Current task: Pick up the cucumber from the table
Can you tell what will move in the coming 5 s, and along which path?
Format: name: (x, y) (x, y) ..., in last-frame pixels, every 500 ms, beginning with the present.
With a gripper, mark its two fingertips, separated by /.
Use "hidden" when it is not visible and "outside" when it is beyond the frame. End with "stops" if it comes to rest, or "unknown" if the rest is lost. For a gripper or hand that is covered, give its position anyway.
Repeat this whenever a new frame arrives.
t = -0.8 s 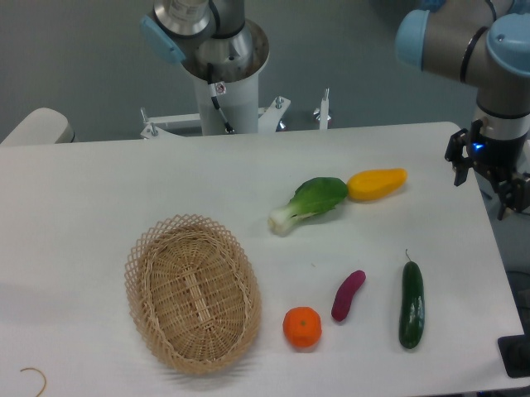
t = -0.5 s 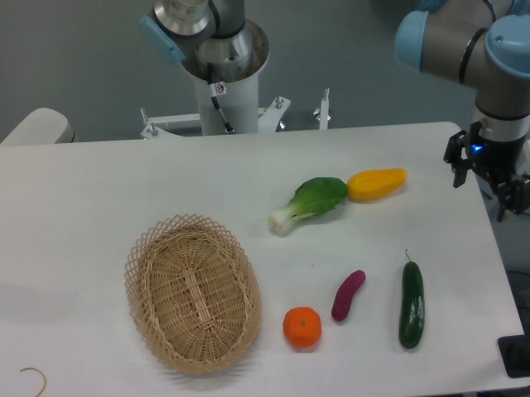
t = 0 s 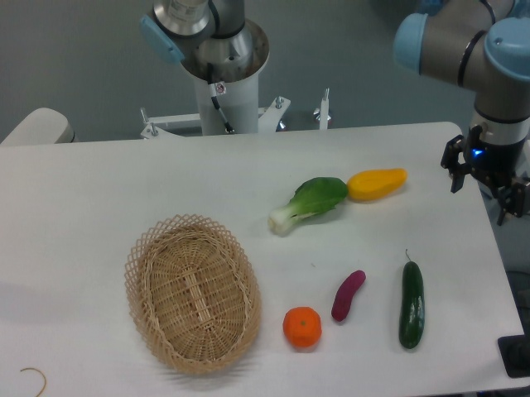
dark green cucumber: (412, 304) (412, 304) (412, 304) (412, 304) (412, 304) (412, 304) (412, 305) (414, 305) (419, 295) (426, 274) (418, 234)
gripper: (502, 220)/(459, 191) (474, 250)/(426, 224) (453, 288)/(400, 276) (455, 321)/(404, 311) (456, 314)/(407, 306) (446, 313)/(398, 304) (440, 312)/(393, 303) (429, 311)/(401, 305) (431, 310)/(405, 305) (444, 282)/(415, 274) (434, 236)/(406, 223)

